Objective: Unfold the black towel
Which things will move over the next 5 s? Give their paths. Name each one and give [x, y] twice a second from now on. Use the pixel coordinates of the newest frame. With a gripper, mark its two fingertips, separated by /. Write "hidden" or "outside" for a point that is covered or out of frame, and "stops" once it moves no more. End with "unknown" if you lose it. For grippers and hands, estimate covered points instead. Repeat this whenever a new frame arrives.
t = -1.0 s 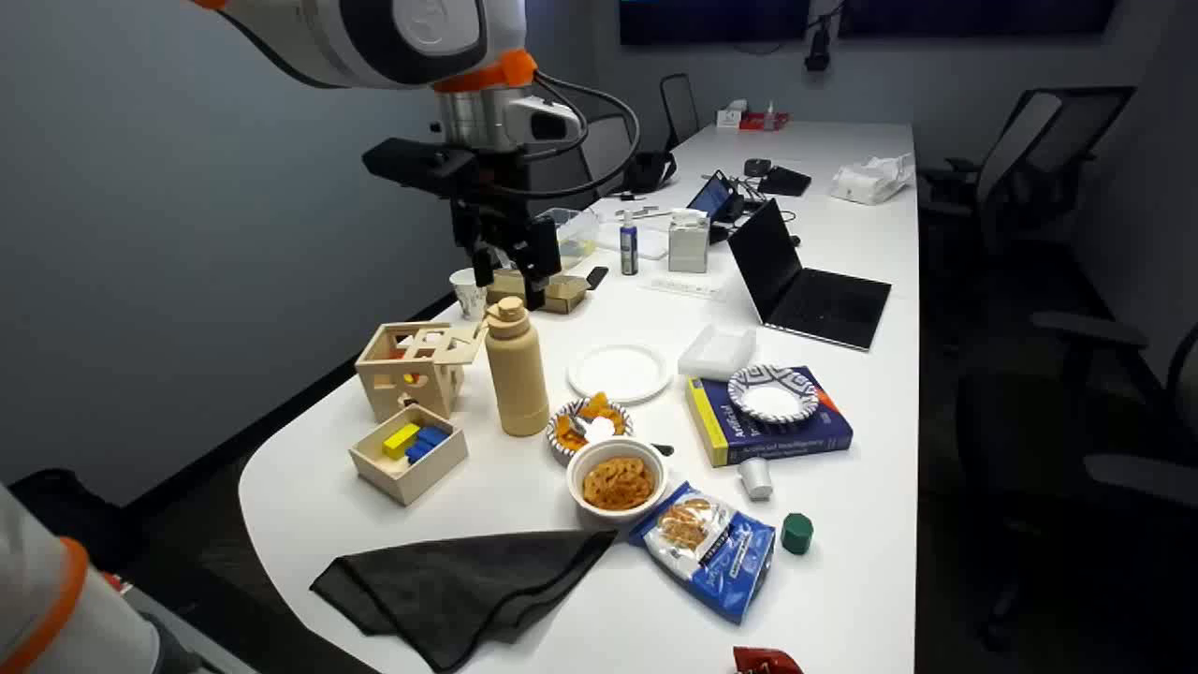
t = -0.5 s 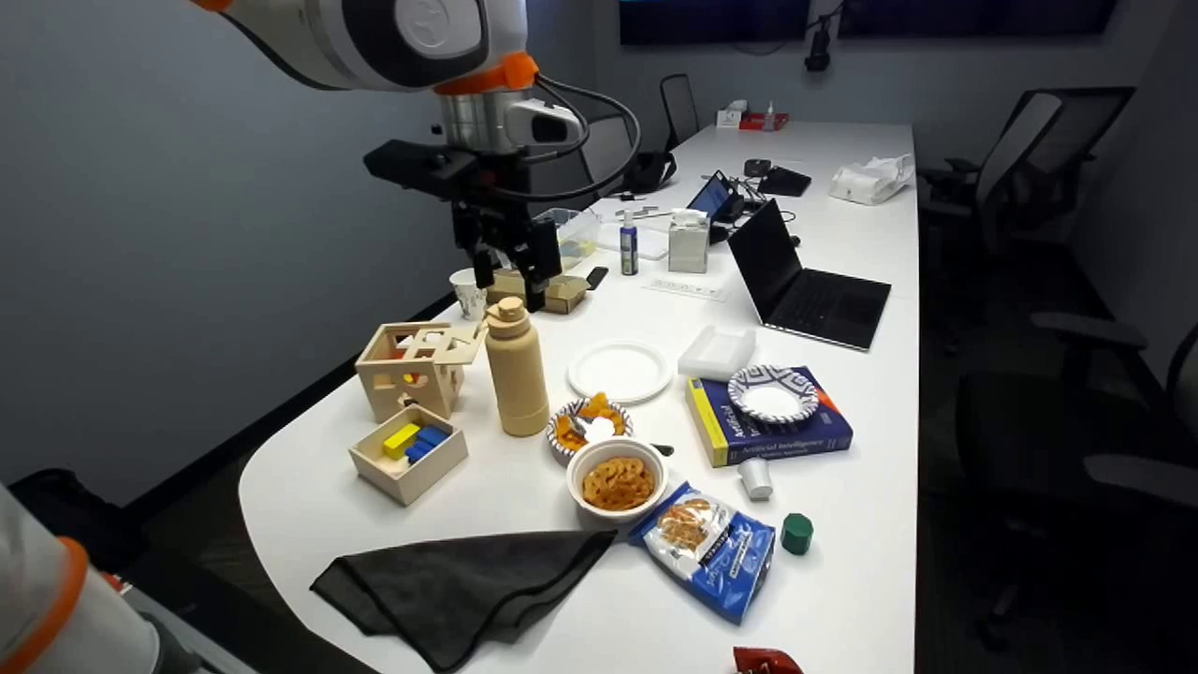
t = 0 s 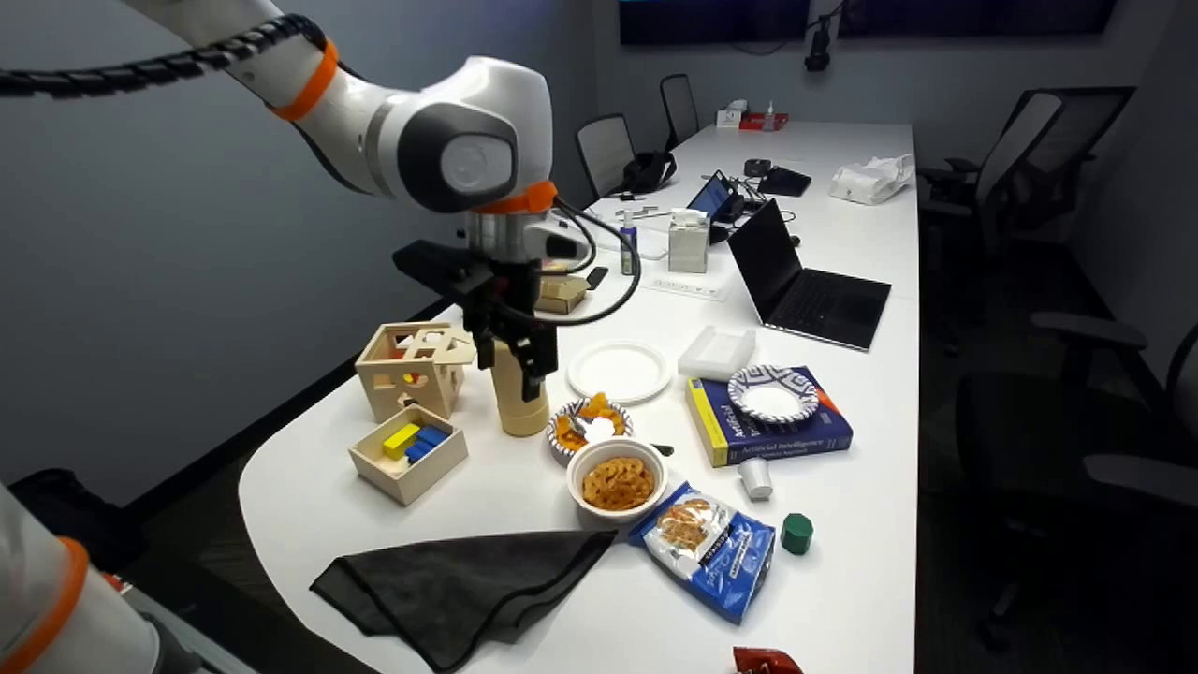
black towel: [459, 588] [459, 588] [459, 588] [459, 588] [459, 588] [458, 589] [457, 593] [457, 600] [460, 612] stops
gripper: [531, 400]/[489, 372] [517, 511]/[487, 468] [505, 581]/[486, 525] [504, 618]/[484, 557] [489, 637]/[470, 574] [478, 638]/[460, 575] [483, 657]/[466, 592] [482, 661]/[467, 598] [472, 649]/[467, 625] [473, 652]/[463, 605] [465, 627]/[455, 590]

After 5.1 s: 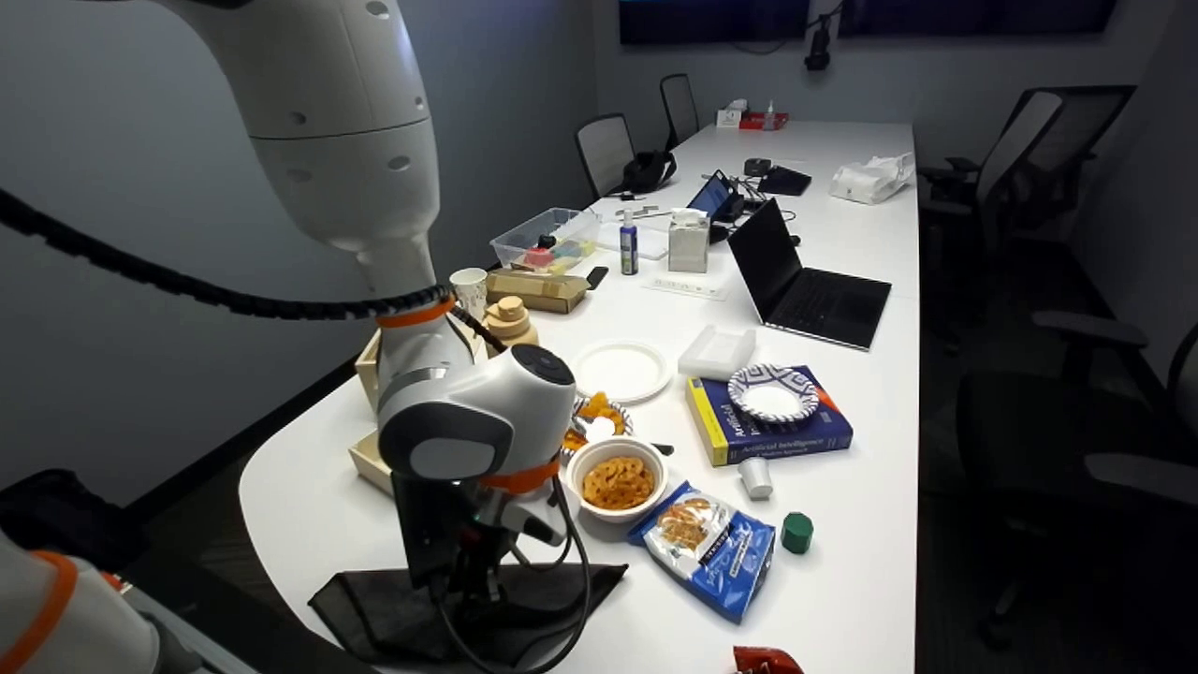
black towel: [462, 614] [463, 612] [466, 608] [471, 595] [474, 586] [476, 580] stops
gripper: [464, 623]/[455, 591] [463, 601]/[462, 600] [472, 563]/[472, 562] [492, 523]/[492, 521] [504, 504]/[504, 503] [507, 492]/[507, 491] [515, 494]/[511, 473] [520, 495]/[510, 448] [502, 494]/[490, 444] [500, 486]/[486, 437] [505, 477]/[489, 428]

